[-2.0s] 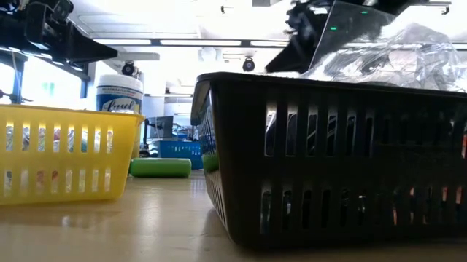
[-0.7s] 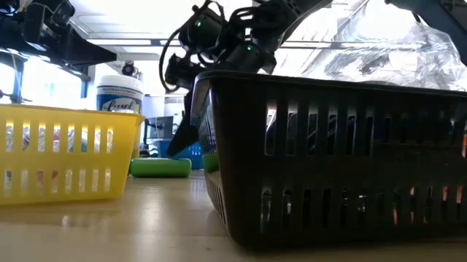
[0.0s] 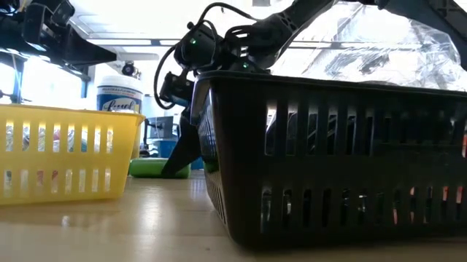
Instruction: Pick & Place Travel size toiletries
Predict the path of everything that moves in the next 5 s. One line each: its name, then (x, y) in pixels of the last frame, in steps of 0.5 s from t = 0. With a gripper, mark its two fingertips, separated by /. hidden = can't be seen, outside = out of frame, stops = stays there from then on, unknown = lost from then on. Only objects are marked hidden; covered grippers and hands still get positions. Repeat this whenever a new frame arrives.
green travel-size bottle: (158, 167) (170, 151) (182, 61) (232, 1) hidden hidden hidden (269, 53) (215, 92) (194, 122) (187, 133)
robot's right gripper: (165, 172)/(165, 171) (178, 156)/(178, 156) (190, 64)/(187, 73) outside outside outside (320, 1)/(318, 13) (259, 43)/(262, 51) (209, 88)/(215, 95) (189, 122)/(198, 129) (181, 124)/(191, 129)

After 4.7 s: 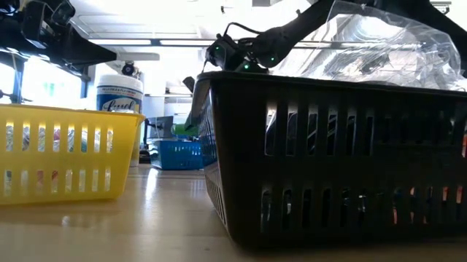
green travel-size bottle: (190, 130) (186, 134) (183, 138) stops
robot's left gripper: (117, 57)/(117, 57) (117, 58)/(117, 58) (117, 58)/(117, 58) (117, 58)/(117, 58) (116, 61)/(116, 61) (115, 65)/(115, 65) (115, 65)/(115, 65) (116, 68)/(116, 68) (119, 62)/(119, 62) (118, 62)/(118, 62) (117, 67)/(117, 67)
robot's right gripper: (185, 125)/(194, 132) (180, 132)/(191, 137) (175, 131)/(187, 138) (179, 100)/(191, 108) outside outside (313, 10)/(313, 10) (328, 30)/(328, 30) (338, 28)/(338, 28) (336, 40)/(336, 40) (334, 47)/(334, 47)

